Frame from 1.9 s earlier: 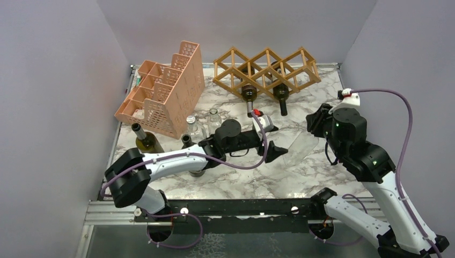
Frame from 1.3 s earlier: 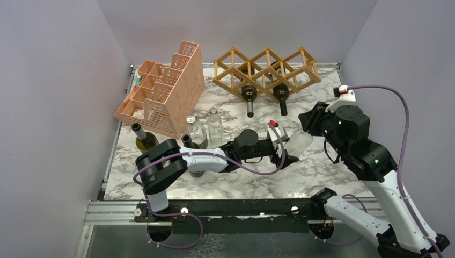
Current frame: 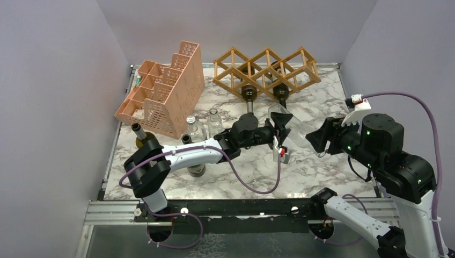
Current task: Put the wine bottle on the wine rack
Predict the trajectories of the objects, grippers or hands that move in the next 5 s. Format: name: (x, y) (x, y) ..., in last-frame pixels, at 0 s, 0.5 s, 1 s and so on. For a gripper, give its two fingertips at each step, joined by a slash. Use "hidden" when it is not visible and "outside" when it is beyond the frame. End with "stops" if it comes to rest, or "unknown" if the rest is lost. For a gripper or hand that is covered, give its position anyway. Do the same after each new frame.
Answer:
clear glass bottle: (297, 133) (295, 133) (294, 133) (294, 131) (294, 120) (294, 120) (282, 121) (273, 117) (269, 102) (269, 94) (269, 89)
robot's left gripper: (293, 116)/(291, 129) (293, 118)/(290, 129) (293, 119)/(288, 130) (294, 118)/(289, 129) (291, 105)/(287, 127) (263, 79)/(279, 103) (245, 90)/(266, 107) (229, 92)/(252, 105) stops
robot's right gripper: (307, 134)/(321, 132) (299, 140)/(312, 138) (290, 143)/(304, 140) (289, 143)/(301, 139) (290, 135)/(302, 132) (293, 134)/(306, 133) (278, 136)/(290, 136) (268, 126)/(280, 126) (264, 111)/(276, 112) (263, 107)/(276, 108) (263, 100)/(275, 101)

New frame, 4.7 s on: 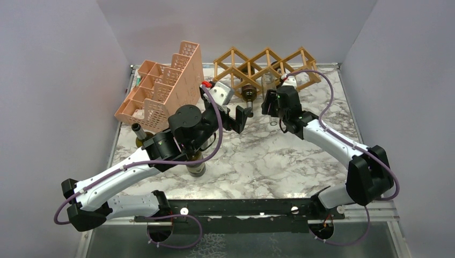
clear glass bottle: (269, 93) (268, 87) (267, 81) stops
clear glass bottle: (215, 128) (215, 128) (215, 128) (215, 128) (215, 128) (215, 128) (215, 128) (215, 128) (215, 128) (218, 131) (238, 129)
robot's left gripper: (229, 94)/(251, 108) (229, 94)/(250, 107) (226, 93)/(248, 107) (225, 94)/(248, 108) (225, 94)/(248, 108) (222, 94)/(244, 108) (218, 93)/(242, 106) (202, 91)/(228, 101) (187, 92)/(214, 99) (186, 93)/(214, 100) (204, 96)/(230, 108)
robot's right gripper: (264, 105)/(276, 106) (262, 95)/(273, 97) (260, 86)/(271, 88) (259, 82)/(269, 85) (259, 79)/(274, 83) (266, 83)/(282, 84) (249, 117)/(260, 108) (221, 128)/(232, 116) (209, 119)/(219, 108) (211, 115)/(215, 111) (236, 109)/(241, 105)

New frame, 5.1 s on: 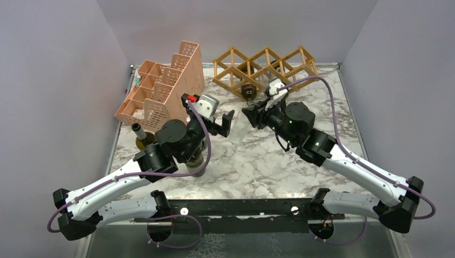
clear glass bottle: (243, 128) (258, 131) (270, 136) (273, 142) (269, 142) (263, 138) (260, 138) stops
robot's left gripper: (209, 97)/(234, 110) (242, 112)/(259, 132) (263, 128)/(274, 151) (272, 136)/(277, 159) (273, 141)/(275, 157) (259, 128)/(262, 143) (262, 130)/(260, 142) (266, 132)/(261, 143) (265, 132)/(260, 142) (262, 132)/(258, 142) (263, 127)/(257, 144)
robot's right gripper: (243, 108)/(249, 105) (266, 112)/(272, 110) (278, 118)/(284, 115) (278, 134)/(282, 128) (277, 143)/(282, 133) (287, 153)/(295, 134) (278, 145)/(292, 134) (263, 152)/(278, 143) (257, 153)/(267, 148) stops

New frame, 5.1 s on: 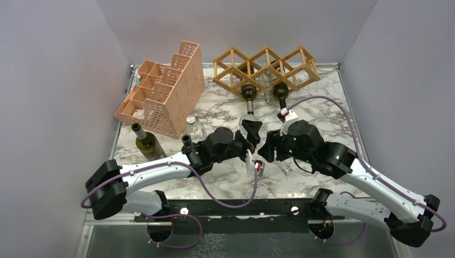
clear glass bottle: (262, 139) (274, 131) (275, 125) (250, 124) (238, 112) (235, 98) (231, 89) (231, 83) (229, 77) stops
robot's left gripper: (263, 124)/(258, 143) (247, 108)/(256, 131) (224, 100)/(247, 116) (200, 101)/(225, 113) (189, 103)/(213, 115) (192, 99)/(217, 112) (189, 91)/(216, 105) (190, 91)/(217, 106) (186, 93)/(213, 108) (182, 94)/(209, 108) (181, 94)/(208, 108)
robot's right gripper: (260, 150)/(271, 146) (279, 134)/(293, 132) (272, 136)/(285, 134) (245, 136)/(257, 133) (234, 122)/(245, 120) (231, 110)/(242, 109) (228, 98)/(239, 99) (224, 87)/(234, 90) (223, 78)/(233, 83) (221, 75)/(235, 81) (225, 69)/(240, 77)

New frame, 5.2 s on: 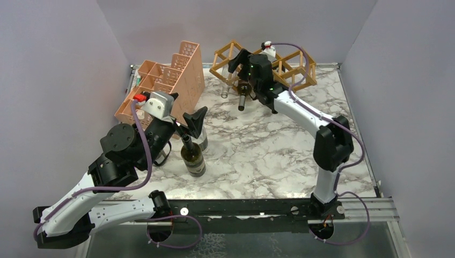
clear glass bottle: (263, 77) (263, 77) (263, 77) (263, 77) (263, 77) (262, 80) (264, 88) (266, 92) stops
clear glass bottle: (228, 74) (228, 74) (228, 74) (228, 74) (228, 74) (228, 79) (231, 87) (233, 89) stops
wooden lattice wine rack: (263, 70) (263, 70) (263, 70) (263, 70) (263, 70) (262, 72) (266, 79) (269, 84) stops
dark bottle with silver neck: (245, 83) (245, 83) (245, 83) (245, 83) (245, 83) (245, 87) (247, 97) (249, 100) stops
dark bottle with black neck: (277, 86) (277, 86) (277, 86) (277, 86) (277, 86) (277, 88) (280, 97) (282, 102) stops
robot's left gripper: (180, 93)/(207, 107) (179, 96)/(207, 109) (193, 98)/(219, 112) (205, 98)/(230, 110) (201, 96)/(226, 107) (204, 90)/(227, 100) (206, 87)/(229, 97) (205, 85)/(228, 95) (200, 87)/(224, 96) stops
robot's right gripper: (230, 63)/(246, 70) (240, 89)/(258, 86) (240, 98)/(253, 95) (223, 66)/(239, 64) (223, 68)/(237, 64) (229, 74)/(234, 71) (232, 84)/(236, 81) (237, 93)/(249, 87) (233, 120)/(243, 116) (228, 119)/(234, 118) (225, 118)/(233, 117)

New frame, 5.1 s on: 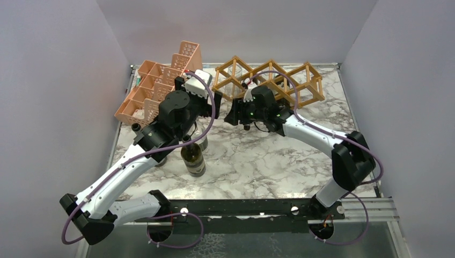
green labelled wine bottle: (193, 158) (193, 158) (193, 158) (193, 159) (207, 155) (236, 145) (244, 142) (245, 144) (247, 145) (249, 140) (250, 135)
robot's left gripper: (196, 87)/(220, 96) (175, 74)/(203, 83) (168, 74)/(197, 83) (168, 75)/(197, 83) (172, 80)/(200, 89) (191, 96)/(215, 107) (226, 123)/(239, 142) (243, 134)/(250, 156) (252, 135)/(255, 158) (253, 131)/(256, 153) (252, 116)/(255, 136)
robot's right gripper: (224, 120)/(234, 118) (201, 144)/(208, 129) (185, 149)/(188, 134) (180, 149)/(181, 141) (192, 146)/(194, 140) (232, 128)/(237, 123) (244, 123)/(249, 118) (244, 126)/(249, 120) (250, 134)/(254, 126) (255, 138)/(260, 126) (273, 133)/(284, 117)

